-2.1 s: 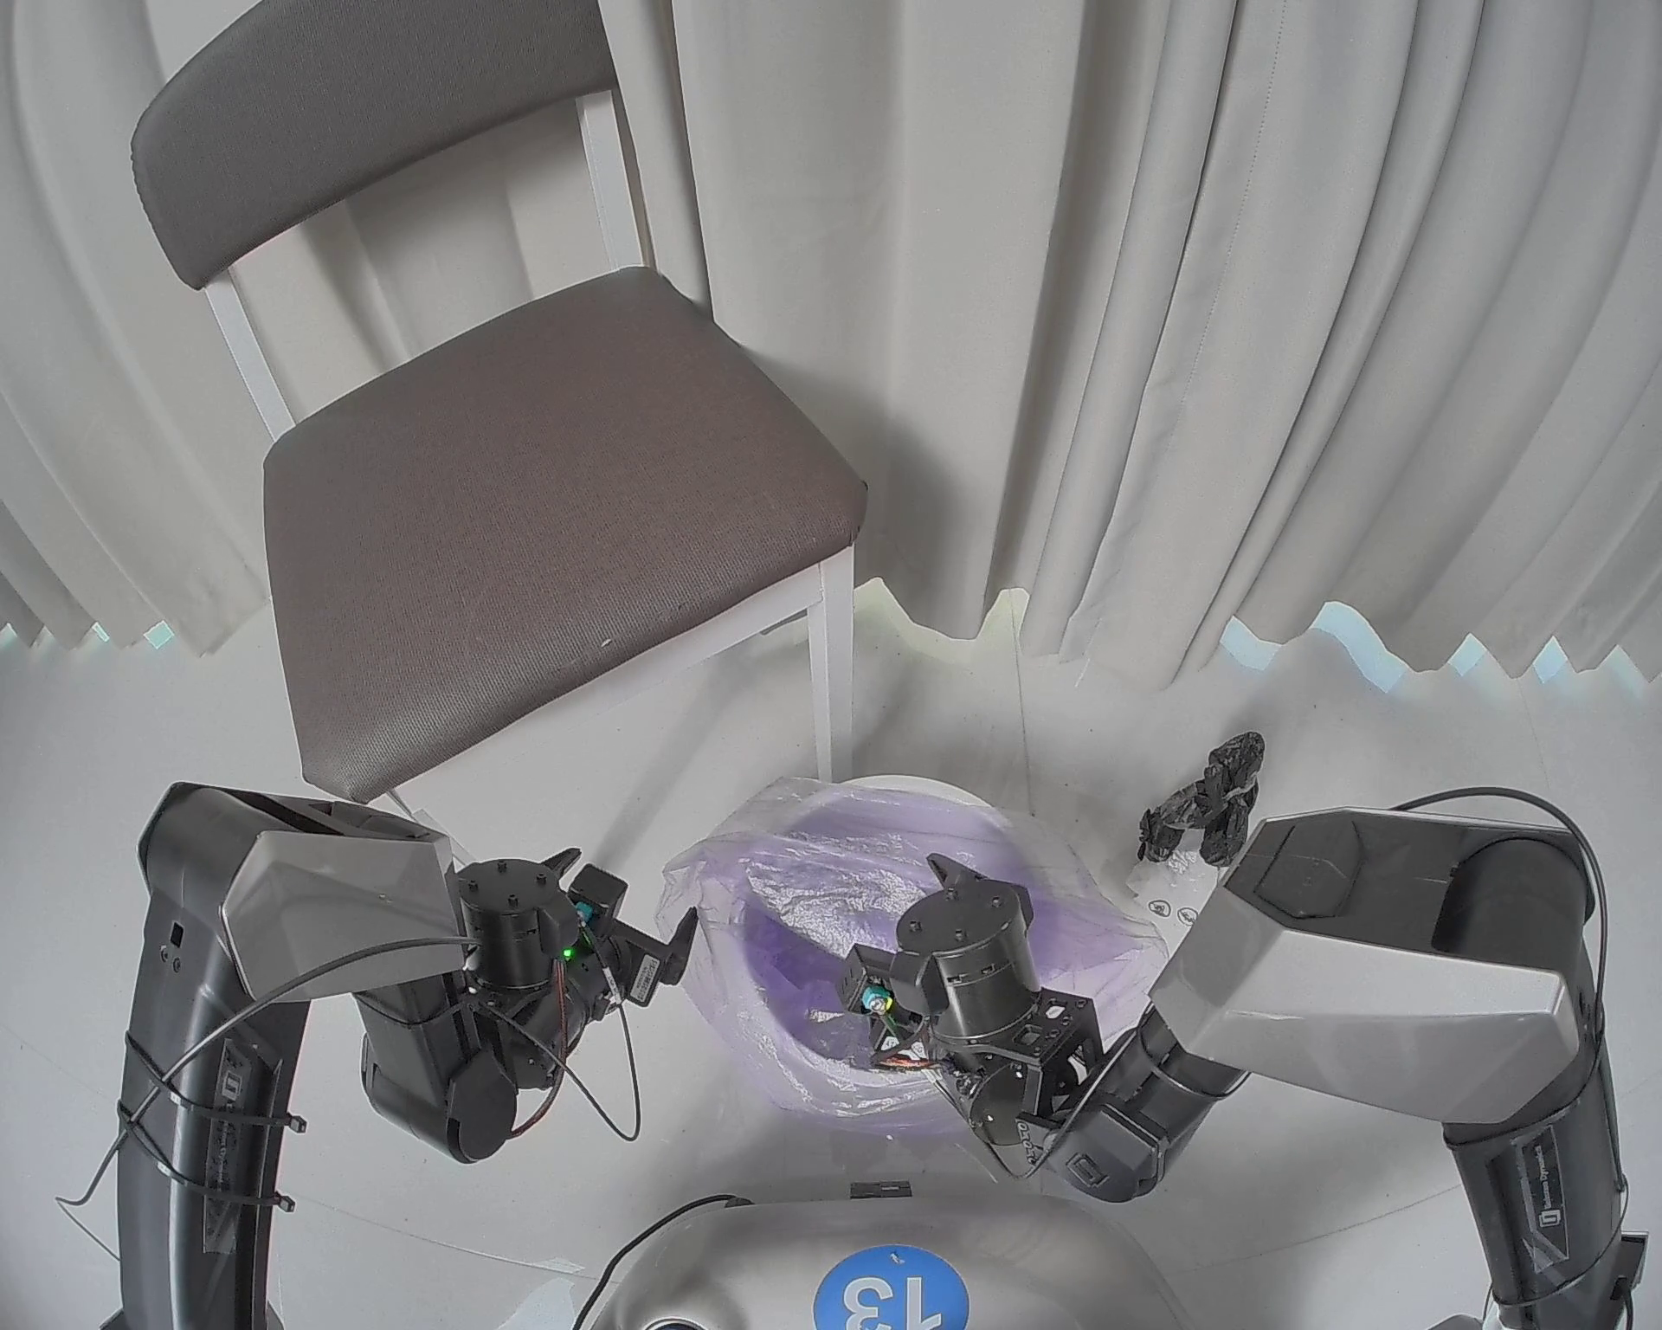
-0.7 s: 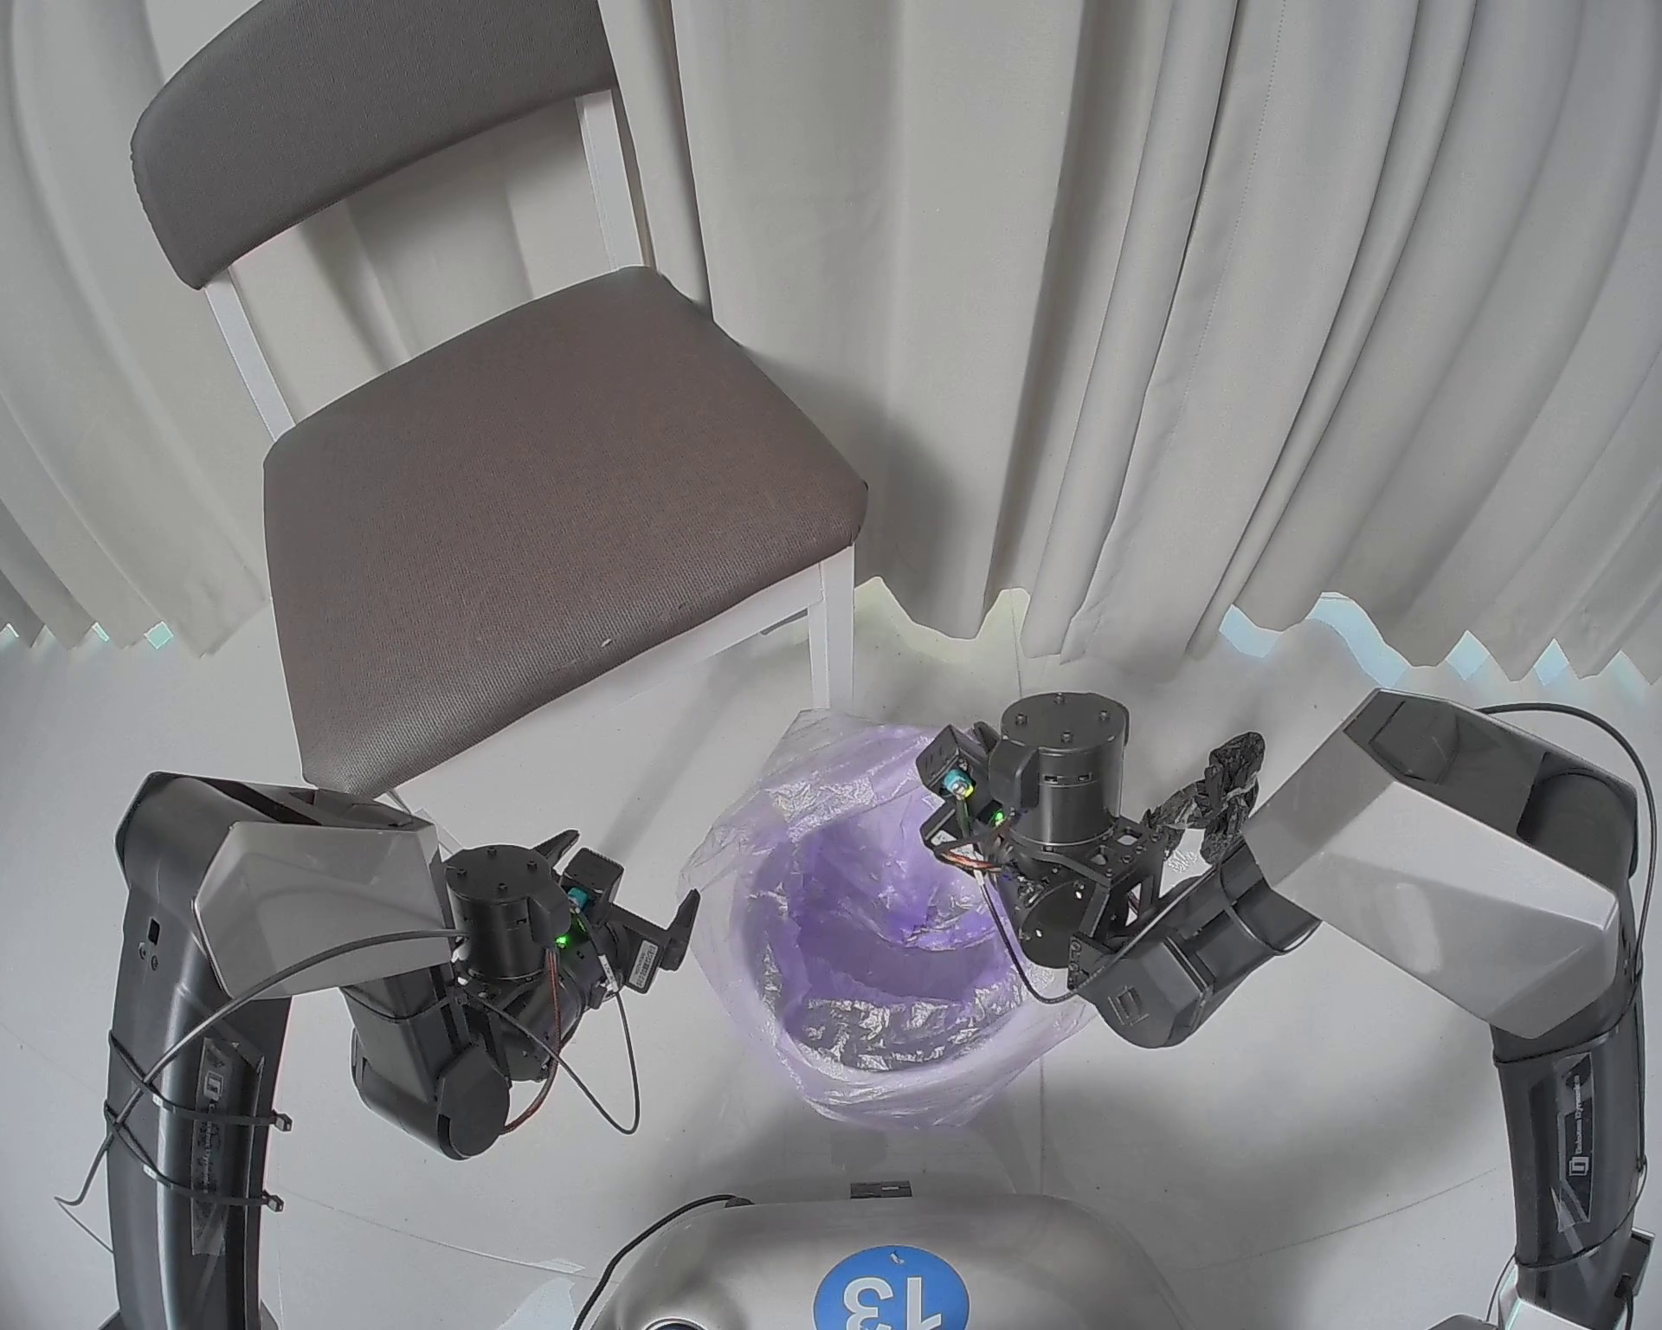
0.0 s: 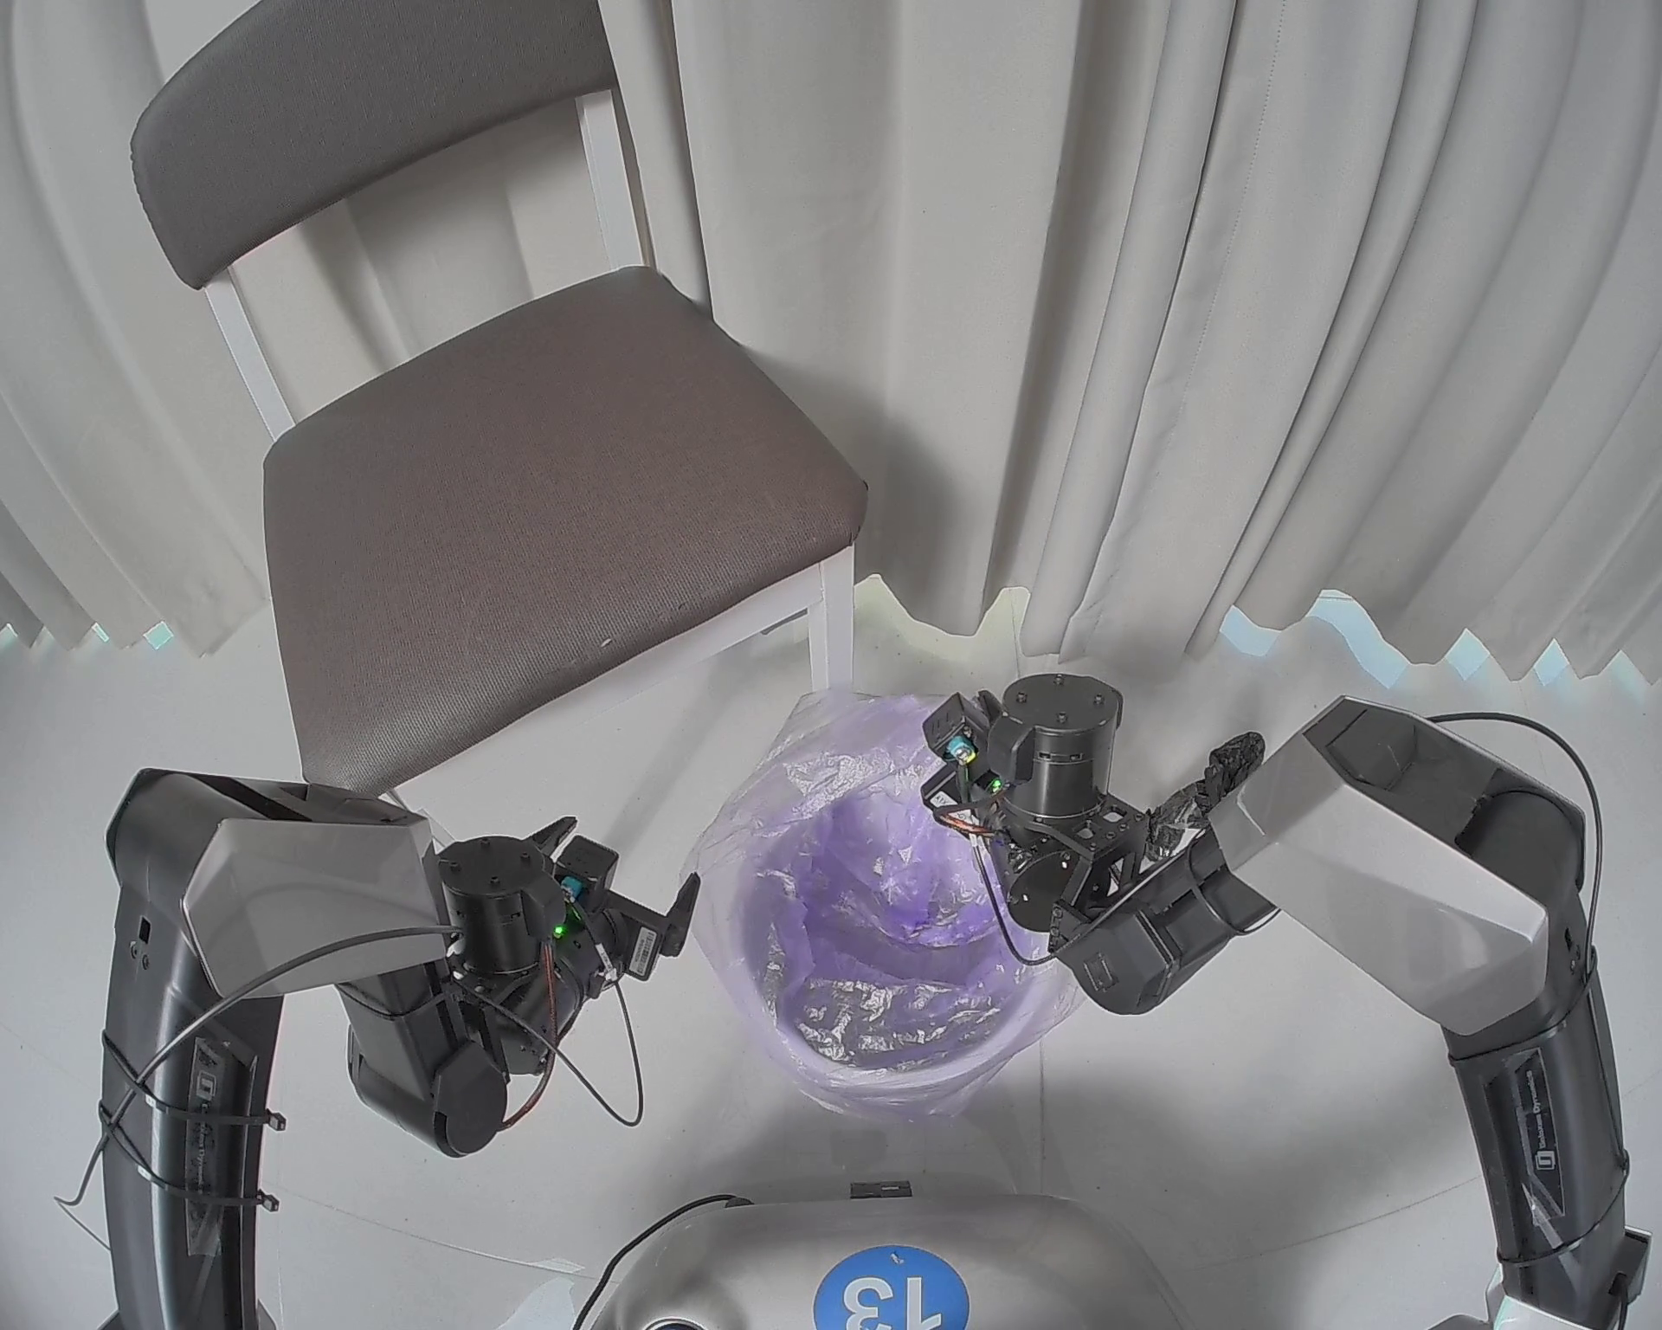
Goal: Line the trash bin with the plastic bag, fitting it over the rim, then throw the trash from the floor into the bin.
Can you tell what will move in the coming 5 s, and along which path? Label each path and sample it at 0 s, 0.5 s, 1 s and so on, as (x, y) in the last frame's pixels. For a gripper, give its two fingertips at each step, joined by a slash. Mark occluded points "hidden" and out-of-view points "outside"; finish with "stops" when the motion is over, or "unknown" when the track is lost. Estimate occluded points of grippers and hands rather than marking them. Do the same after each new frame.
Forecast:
robot's left gripper: (580, 829)/(694, 887) (578, 823)/(692, 881) (600, 827)/(716, 888) (657, 834)/(779, 891) (689, 823)/(807, 875) (680, 768)/(798, 806) (675, 746)/(796, 777) (666, 733)/(787, 760) (676, 725)/(795, 749) (652, 733)/(766, 744) (636, 750)/(747, 753)
robot's right gripper: (977, 706)/(982, 702) (924, 767)/(1023, 680) (980, 796)/(1093, 709) (1010, 840)/(1137, 809) (1009, 801)/(1131, 791) (989, 808)/(1107, 804) (957, 821)/(1078, 813) (996, 798)/(1110, 796) (1013, 773)/(1122, 778) (1024, 757)/(1120, 787) (1002, 779)/(1090, 820)

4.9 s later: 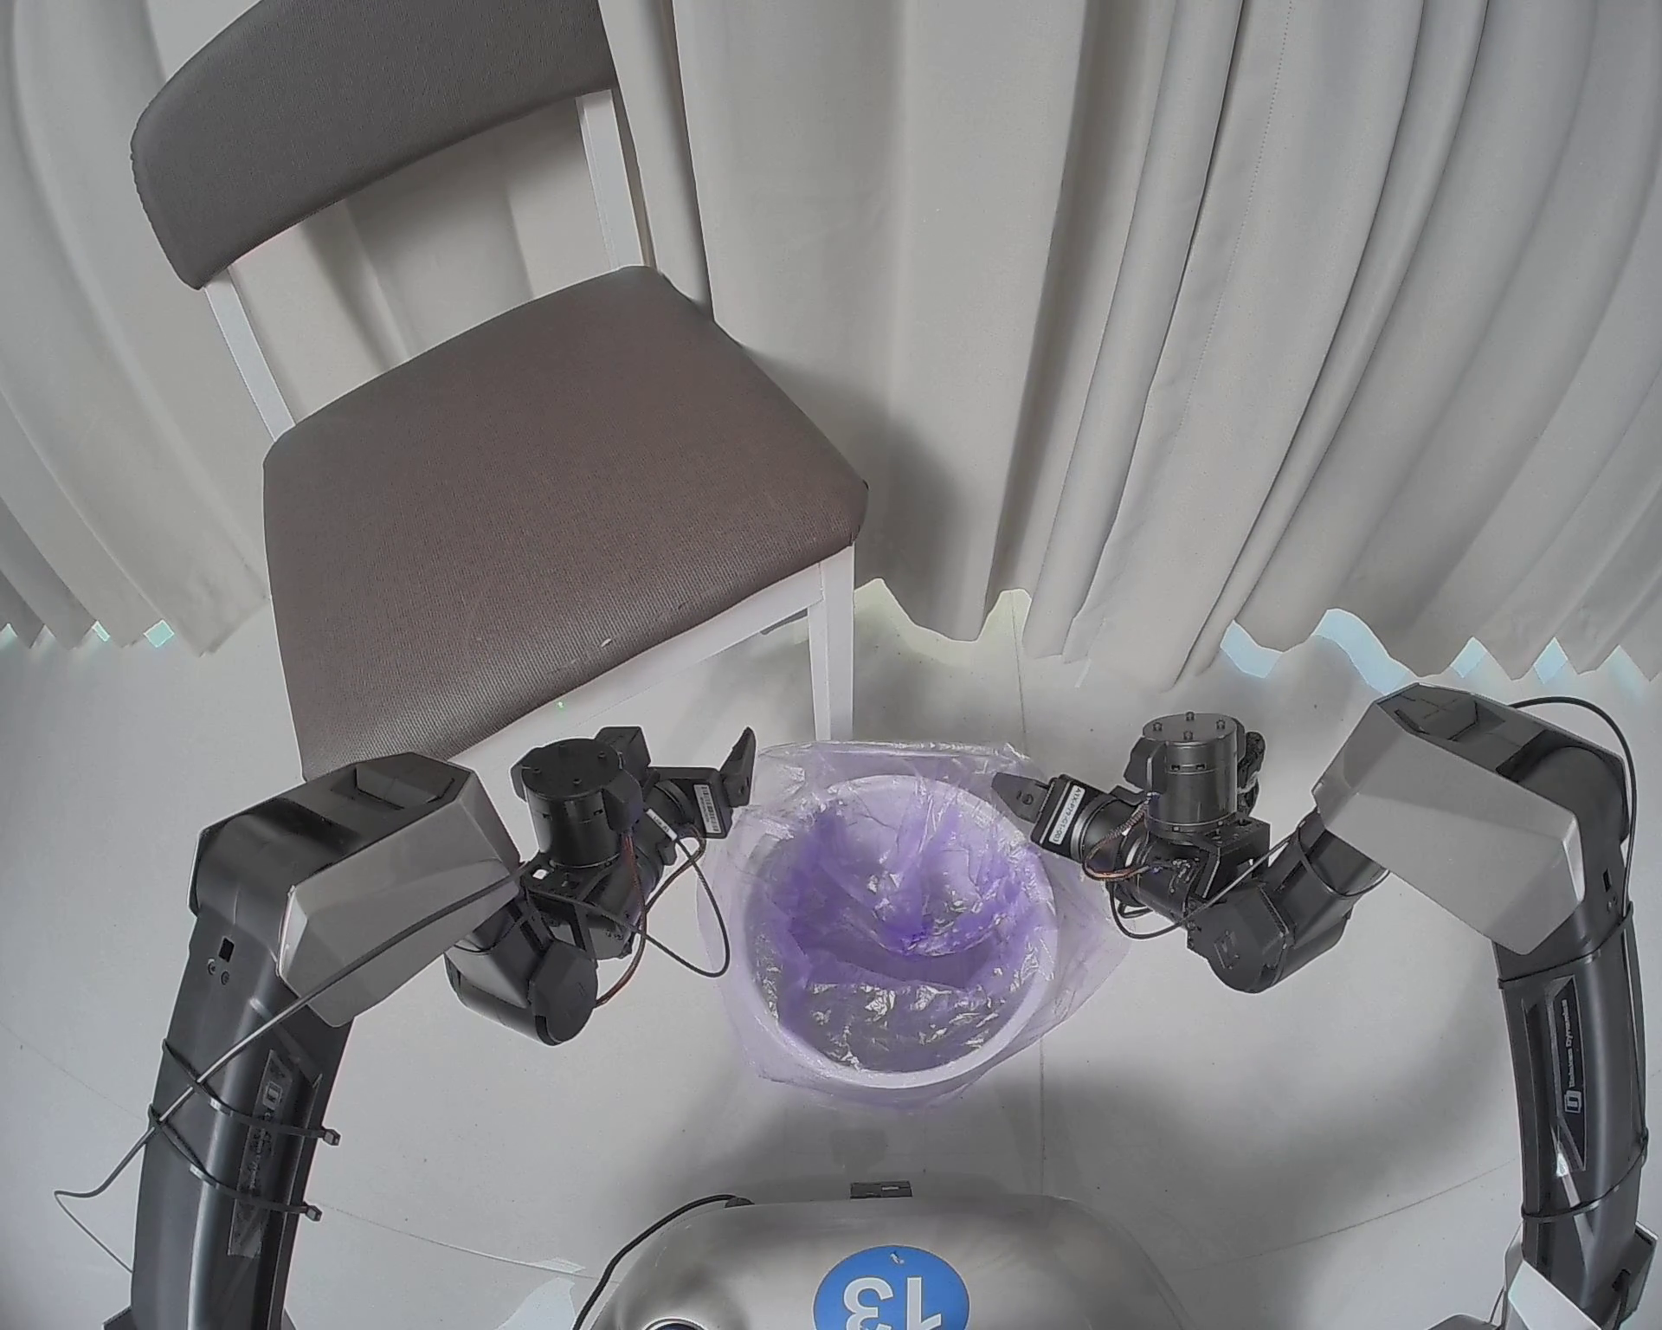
robot's left gripper: (640, 743)/(751, 746) (635, 781)/(743, 786) (634, 805)/(741, 811) (639, 833)/(744, 842) (637, 848)/(742, 859) (613, 834)/(720, 846) (604, 844)/(710, 867) (636, 869)/(741, 894) (643, 876)/(749, 899) (631, 867)/(737, 894) (621, 866)/(727, 892)
robot's right gripper: (1002, 780)/(1091, 820) (1010, 776)/(1097, 817) (1029, 783)/(1115, 824) (1021, 799)/(1107, 838) (1032, 826)/(1125, 847) (1048, 829)/(1150, 833) (1098, 884)/(1202, 851) (1053, 923)/(1153, 892) (1073, 884)/(1176, 859) (1089, 904)/(1188, 868) (1112, 828)/(1210, 803)

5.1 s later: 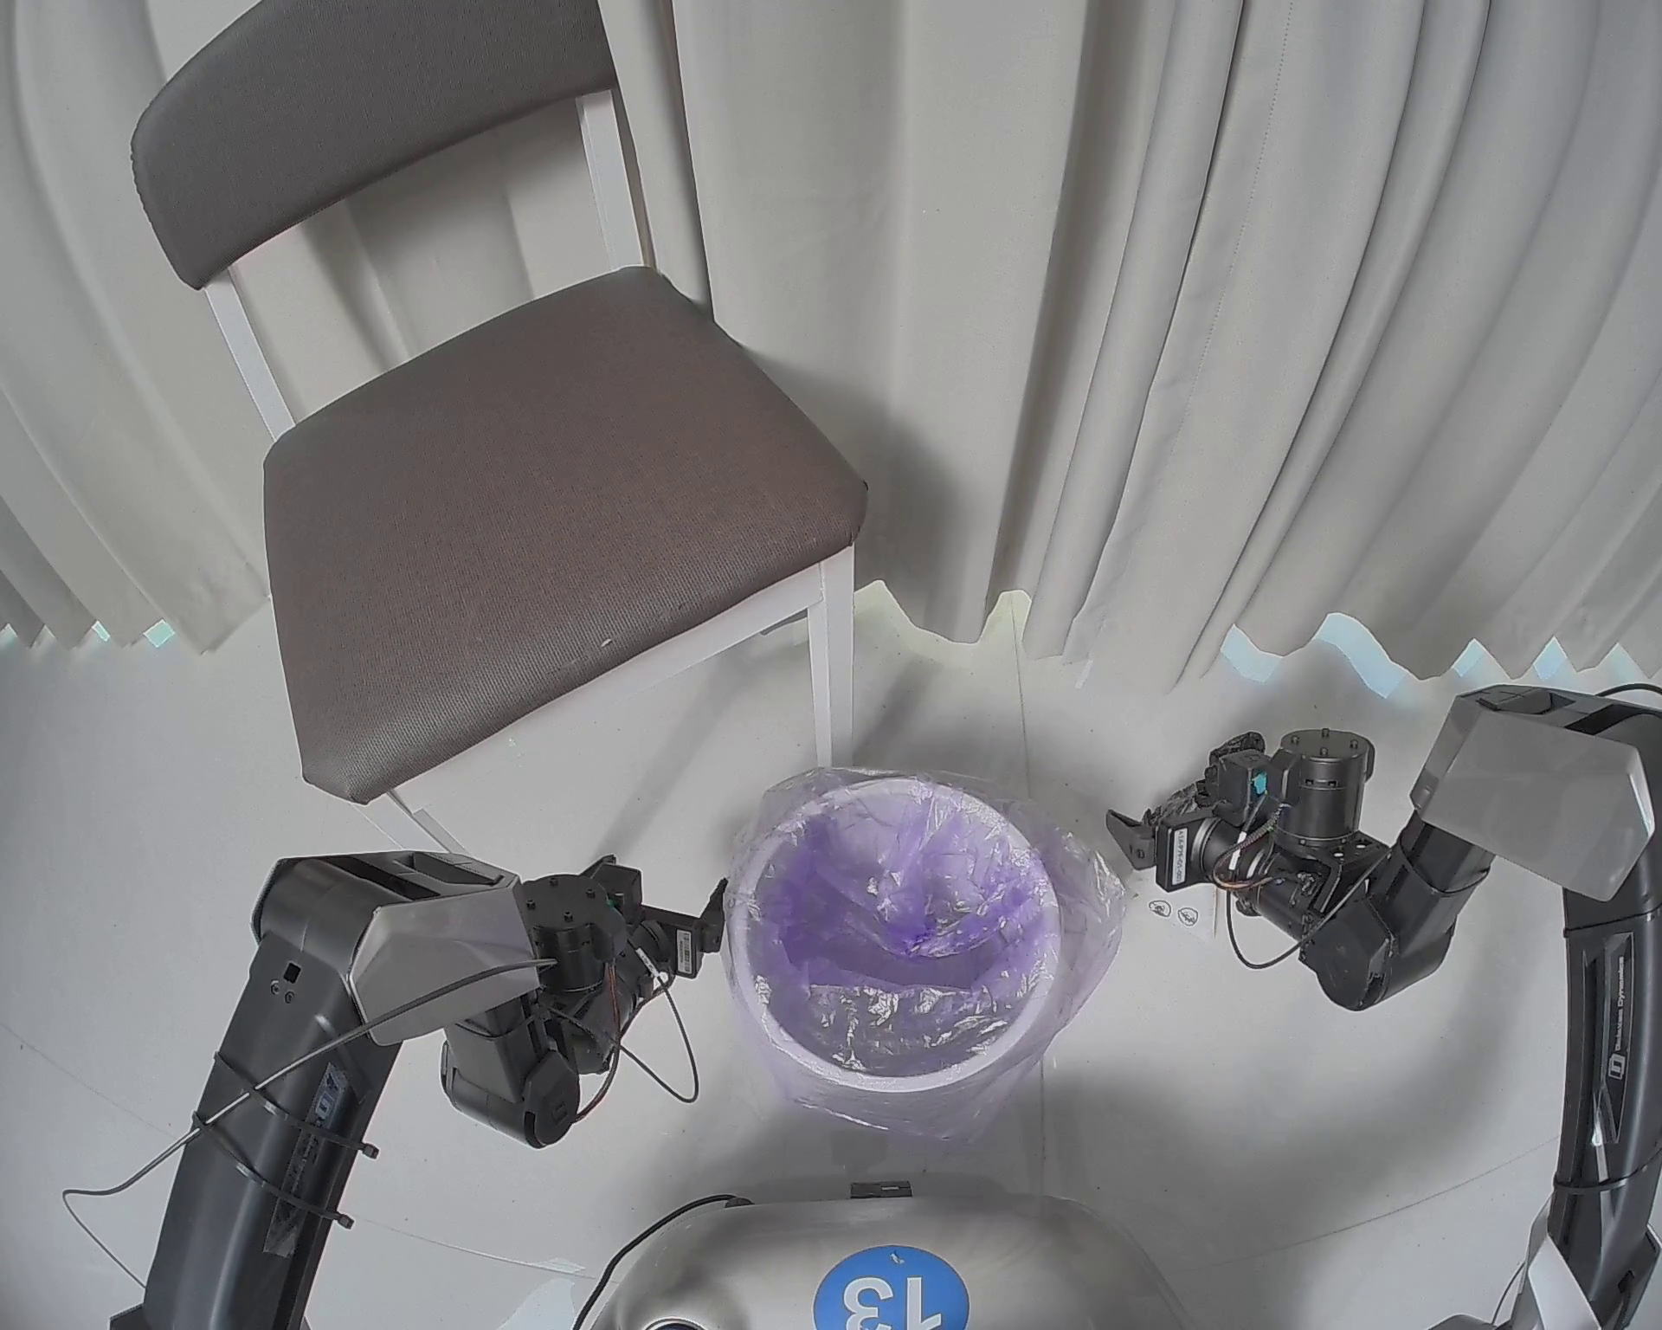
robot's left gripper: (620, 865)/(726, 892) (618, 862)/(725, 888) (622, 865)/(728, 892) (652, 890)/(753, 937) (635, 846)/(740, 889) (578, 886)/(692, 926) (548, 871)/(659, 925) (539, 861)/(651, 914) (542, 864)/(653, 917) (547, 868)/(656, 921) (551, 875)/(659, 927)
robot's right gripper: (1110, 811)/(1209, 791) (1055, 846)/(1154, 829) (1015, 879)/(1114, 857) (1032, 859)/(1137, 836) (1084, 838)/(1194, 816) (1027, 886)/(1151, 840) (877, 1048)/(977, 941) (843, 1042)/(937, 949) (889, 998)/(895, 993) (876, 1044)/(881, 1040) (845, 1126)/(849, 1121)

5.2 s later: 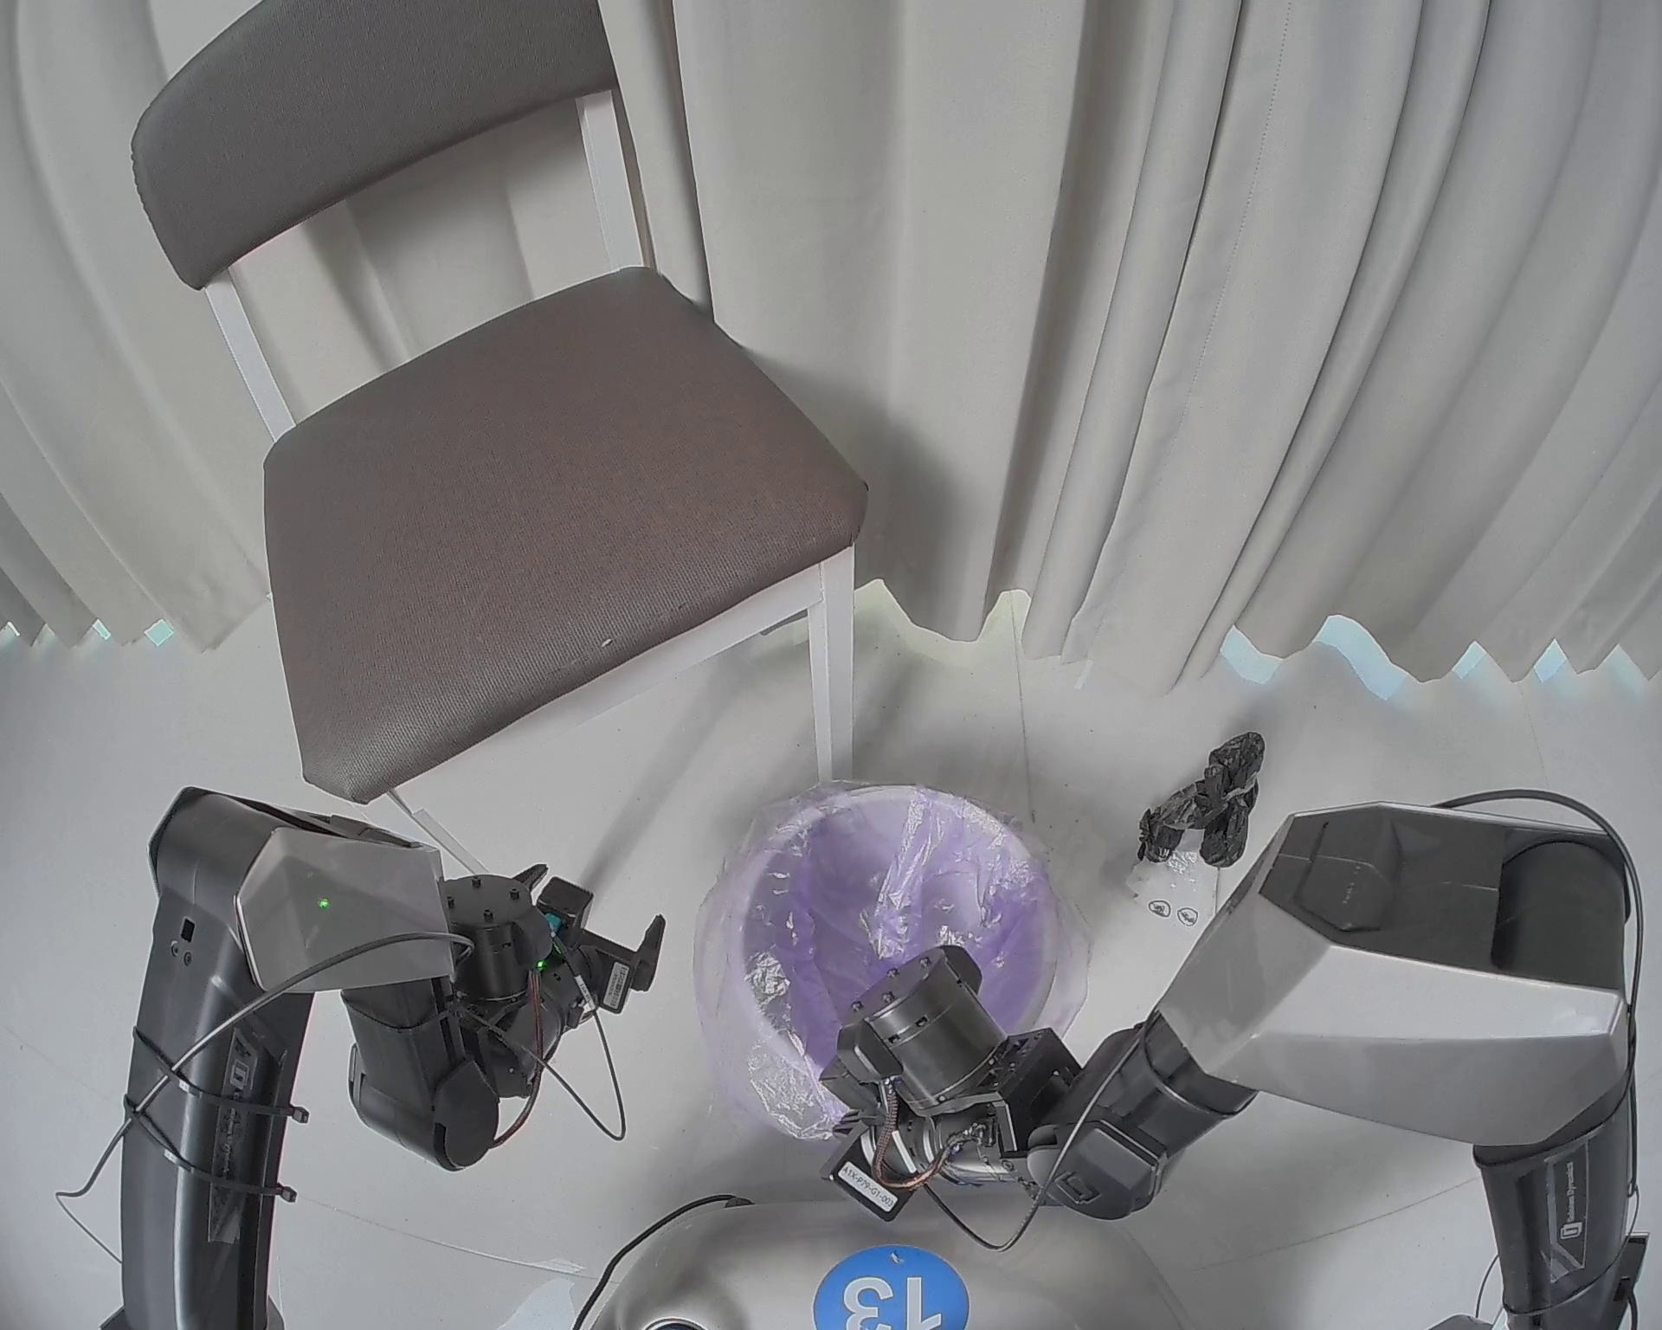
purple plastic bag: (891, 953) (892, 936) (897, 909) (902, 917) (907, 917) (909, 916) (912, 902) stops
white round trash bin: (896, 940) (899, 925) (909, 895) (912, 899) (914, 898) (914, 896) (917, 890) stops
robot's left gripper: (551, 876)/(660, 929) (556, 881)/(664, 934) (593, 918)/(693, 986) (661, 965)/(741, 1061) (751, 967)/(827, 1066) (763, 945)/(843, 1028) (747, 936)/(821, 1017) (729, 942)/(804, 1024) stops
robot's right gripper: (842, 1133)/(847, 1128) (838, 1112)/(848, 1101) (811, 1160)/(904, 1059) (881, 1100)/(992, 990) (1042, 935)/(1160, 856) (1109, 914)/(1222, 845) (1102, 959)/(1183, 873) (1044, 994)/(1108, 902) (1048, 959)/(1056, 946) (1068, 955)/(1070, 950) (1082, 956)/(1085, 951)

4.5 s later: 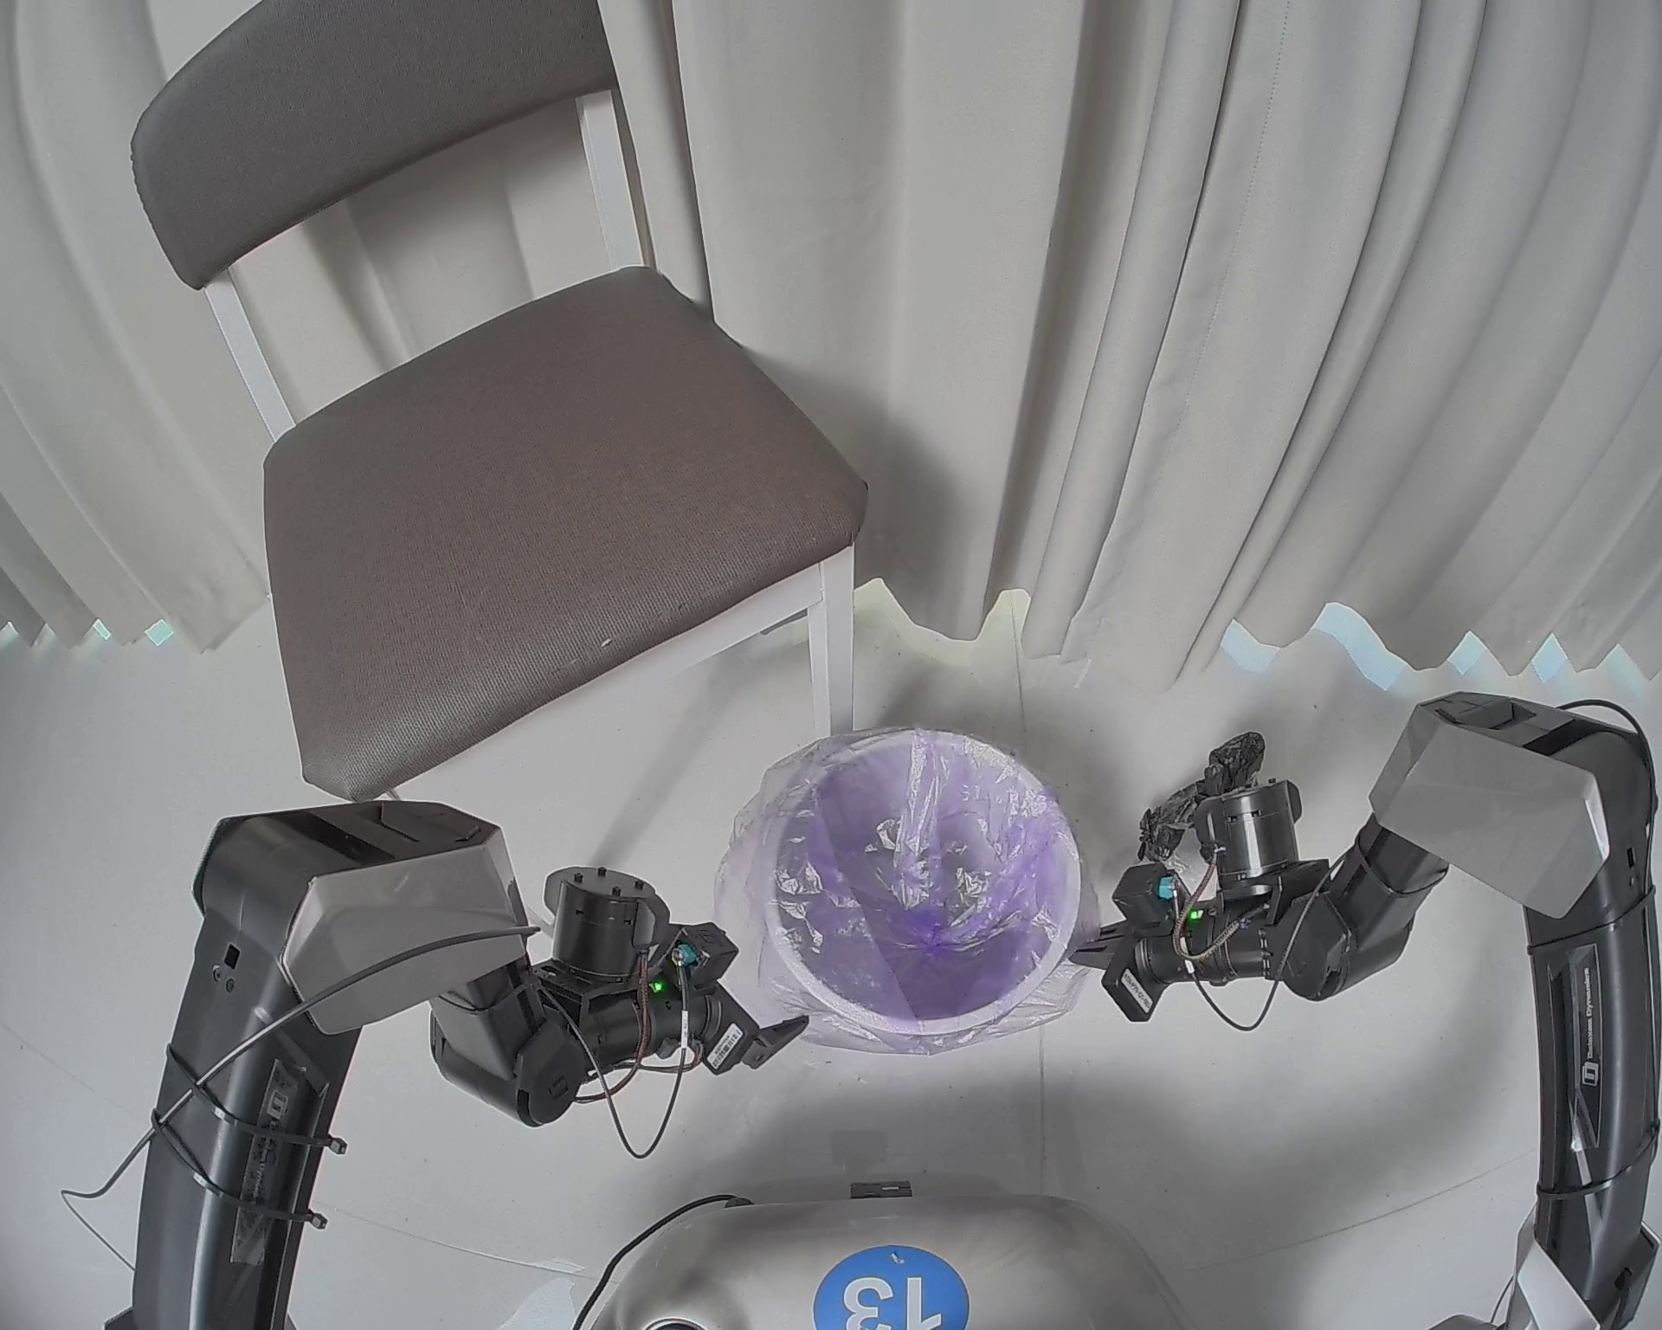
robot's left gripper: (726, 943)/(801, 1027) (736, 949)/(811, 1035) (730, 937)/(805, 1021) (752, 983)/(756, 987) (755, 997)/(758, 1000) (751, 981)/(761, 994) (688, 942)/(746, 1028) (666, 947)/(728, 1043) (663, 910)/(742, 1022) (655, 766)/(773, 891) (459, 542)/(627, 598)
robot's right gripper: (1068, 955)/(1070, 950) (1082, 956)/(1085, 951) (1084, 1029)/(1126, 931) (1136, 1010)/(1183, 908) (1174, 978)/(1225, 877) (1204, 964)/(1256, 865) (1217, 961)/(1269, 859) (1263, 924)/(1332, 822) (1325, 936)/(1416, 854) (1410, 810)/(1506, 771) (1440, 652)/(1533, 645)

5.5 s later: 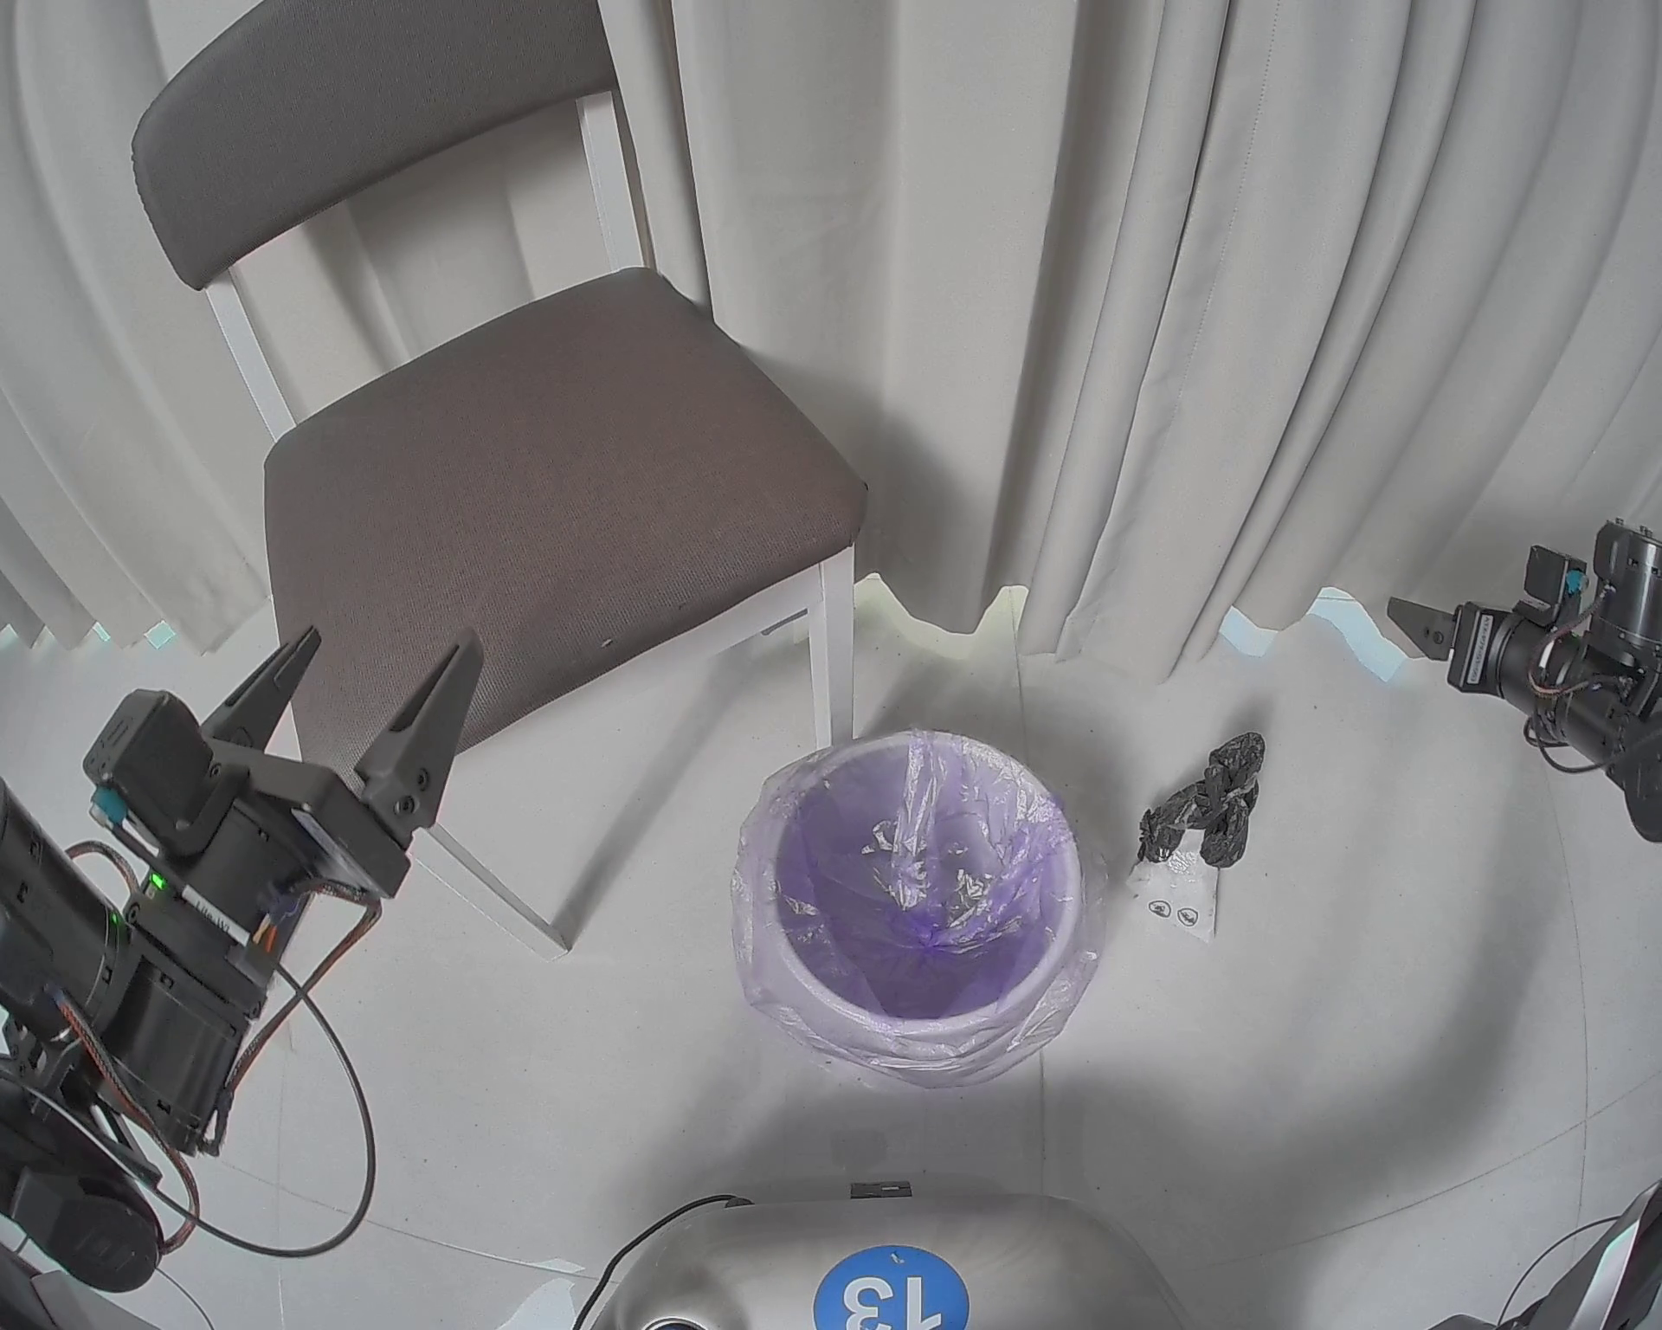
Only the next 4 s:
robot's left gripper: (321, 662)/(475, 676) (304, 718)/(461, 724) (304, 737)/(470, 761) (302, 739)/(470, 767) (306, 744)/(475, 773) (311, 760)/(480, 794) (315, 764)/(483, 799) (320, 769)/(489, 806) (328, 786)/(497, 828)
robot's right gripper: (1390, 602)/(1475, 623) (1311, 666)/(1391, 696) (1351, 692)/(1440, 710) (1307, 735)/(1392, 758) (1251, 752)/(1331, 786) (1217, 742)/(1289, 782) (1200, 740)/(1270, 786) (1179, 773)/(1250, 814) (1176, 787)/(1249, 823)

